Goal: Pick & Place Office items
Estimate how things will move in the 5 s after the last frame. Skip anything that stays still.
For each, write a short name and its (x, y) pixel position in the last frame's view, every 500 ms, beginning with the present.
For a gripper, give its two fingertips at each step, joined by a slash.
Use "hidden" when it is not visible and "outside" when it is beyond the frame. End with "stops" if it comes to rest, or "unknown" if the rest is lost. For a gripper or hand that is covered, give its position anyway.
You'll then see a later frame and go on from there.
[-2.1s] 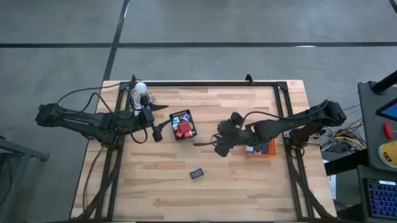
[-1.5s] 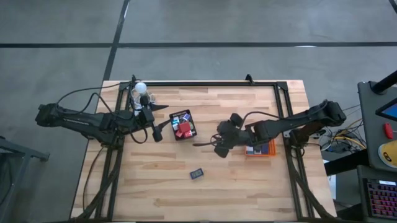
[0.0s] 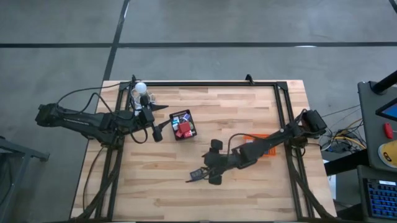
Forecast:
robot's right gripper: (201, 167)/(202, 157) (199, 174)/(198, 164) (199, 178)/(197, 168) (200, 178)/(198, 168) (199, 178)/(197, 168) (199, 174)/(198, 165) (199, 178)/(197, 169) stops

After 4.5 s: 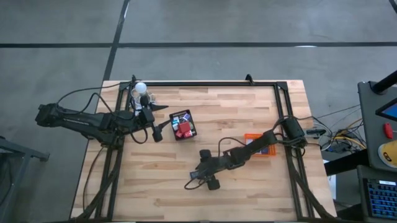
dark purple eraser: (197, 174) (196, 173) (196, 173) (196, 173) (196, 172) (194, 168) (194, 165) (202, 162) (218, 158) (224, 140) (223, 129)
robot's right gripper: (197, 179)/(195, 170) (197, 178)/(196, 170) (197, 177)/(196, 171) (197, 177)/(196, 171) (196, 176)/(195, 169) (195, 172)/(193, 165) (195, 169)/(193, 161) (201, 166)/(199, 158) (215, 162)/(214, 154) (224, 155)/(224, 149) (223, 155)/(223, 149)

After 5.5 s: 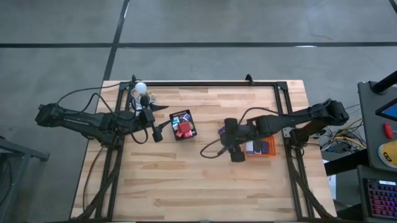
dark purple eraser: (223, 129) (223, 129) (223, 129) (223, 129) (223, 129) (223, 129) hidden hidden (218, 123) (219, 123) (222, 123)
robot's right gripper: (223, 148)/(222, 140) (225, 141)/(223, 129) (222, 133)/(220, 119) (224, 136)/(221, 124) (224, 137)/(221, 125) (224, 134)/(222, 125) (223, 132)/(222, 126) (223, 130)/(222, 129) (221, 128)/(220, 126) (218, 124)/(218, 122) (222, 125)/(221, 123)

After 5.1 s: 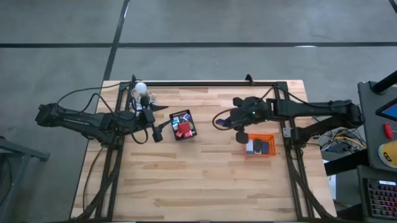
dark purple eraser: (223, 123) (235, 126) (246, 128) hidden hidden hidden hidden hidden hidden hidden hidden
robot's right gripper: (223, 126)/(223, 123) (236, 130)/(236, 127) (250, 135)/(251, 133) (258, 134)/(260, 132) (260, 137)/(262, 136) (258, 142)/(260, 141) (258, 144)/(260, 144) (256, 146)/(258, 145) (254, 147)/(258, 145) stops

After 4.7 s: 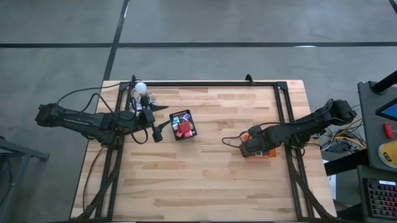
robot's right gripper: (251, 148)/(257, 145) (253, 148)/(259, 145) (244, 133)/(249, 128) (217, 146)/(218, 137) (232, 148)/(231, 139) (245, 144)/(244, 136) (246, 140)/(247, 132) (253, 139)/(254, 131) (256, 141)/(257, 133) stops

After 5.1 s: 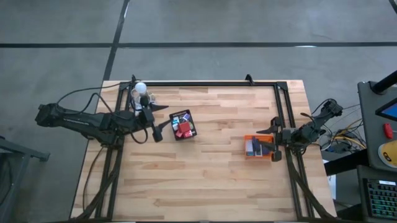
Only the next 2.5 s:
robot's left gripper: (169, 107)/(174, 119) (173, 113)/(175, 126) (163, 124)/(161, 138) (149, 122)/(148, 136) (156, 128)/(156, 140) (158, 129)/(158, 142)

